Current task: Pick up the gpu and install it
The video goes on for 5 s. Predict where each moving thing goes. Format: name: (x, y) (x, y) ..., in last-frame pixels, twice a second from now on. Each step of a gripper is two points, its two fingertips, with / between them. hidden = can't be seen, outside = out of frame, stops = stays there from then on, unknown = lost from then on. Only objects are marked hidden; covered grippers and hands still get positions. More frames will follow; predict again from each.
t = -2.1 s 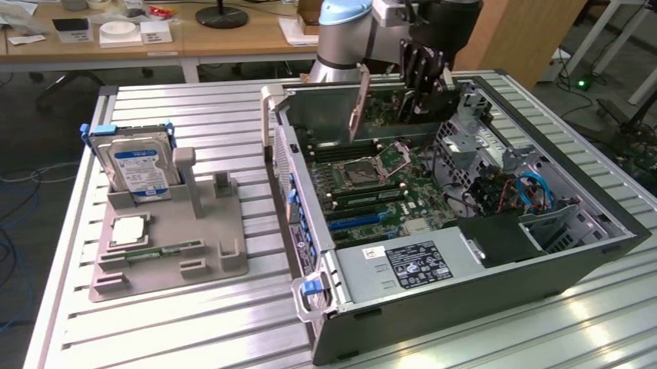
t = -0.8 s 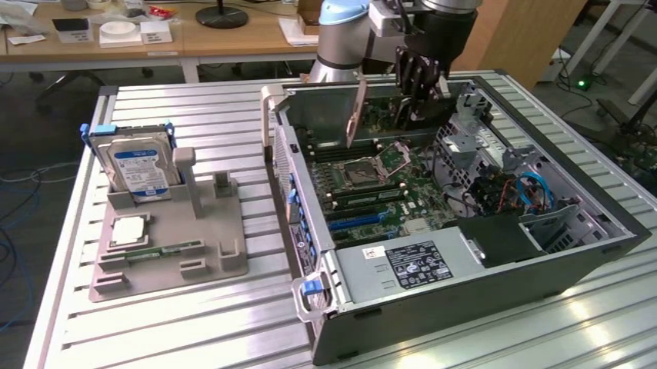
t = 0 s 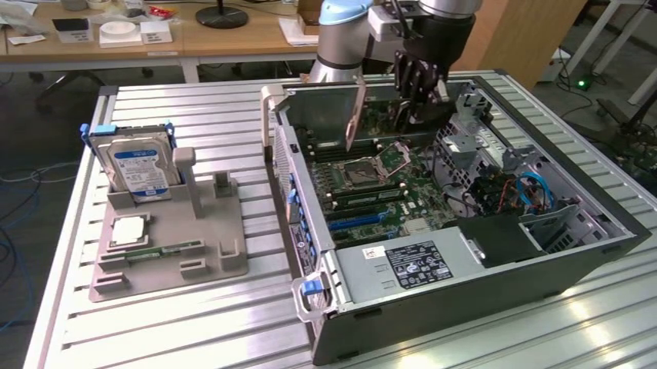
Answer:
graphics card with metal bracket: (399, 115) (399, 116) (399, 117) (398, 118) (398, 119) (398, 120) (397, 121) (395, 122) (392, 122) (390, 123) (387, 128)
gripper: (403, 124)/(407, 132) (402, 125)/(407, 133) (402, 126)/(407, 134) (402, 127)/(407, 135) (402, 127)/(406, 135) (401, 128)/(406, 136) (400, 128)/(405, 137) (397, 130)/(402, 138) (396, 131)/(400, 139) stops

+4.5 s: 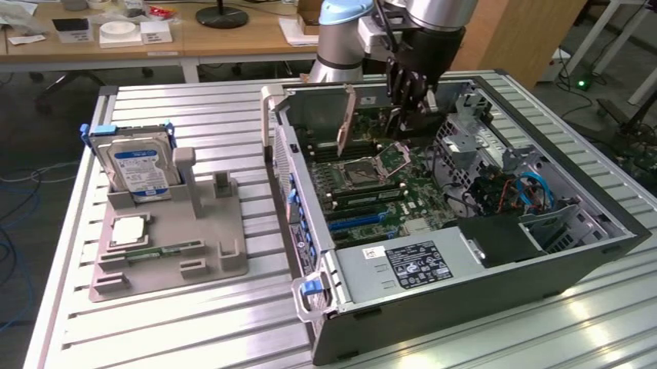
graphics card with metal bracket: (390, 123) (387, 128) (384, 132) (383, 137) (383, 142) (380, 147) (377, 152) (374, 156) (371, 161) (370, 168) (371, 172)
gripper: (394, 130)/(398, 138) (394, 133)/(398, 142) (388, 138)/(392, 147) (386, 144)/(390, 152) (388, 150)/(392, 158) (382, 155)/(386, 164) (380, 160)/(383, 169) (378, 165)/(381, 174) (372, 170)/(376, 179) (373, 176)/(377, 186) (374, 180)/(377, 189)

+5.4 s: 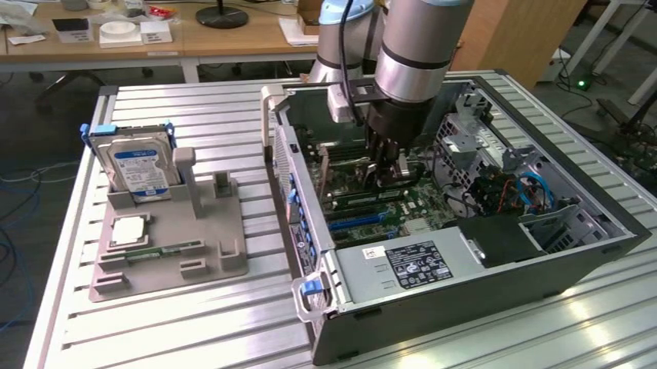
graphics card with metal bracket: (371, 173) (369, 177) (368, 180) (368, 181) (367, 182) (365, 185) (363, 188) (361, 191) (360, 194) stops
gripper: (373, 182)/(377, 191) (372, 185)/(376, 195) (371, 187)/(375, 196) (371, 187)/(375, 196) (371, 188)/(375, 198) (368, 192)/(372, 201) (367, 195)/(370, 205) (365, 198)/(369, 208) (363, 201)/(367, 210) stops

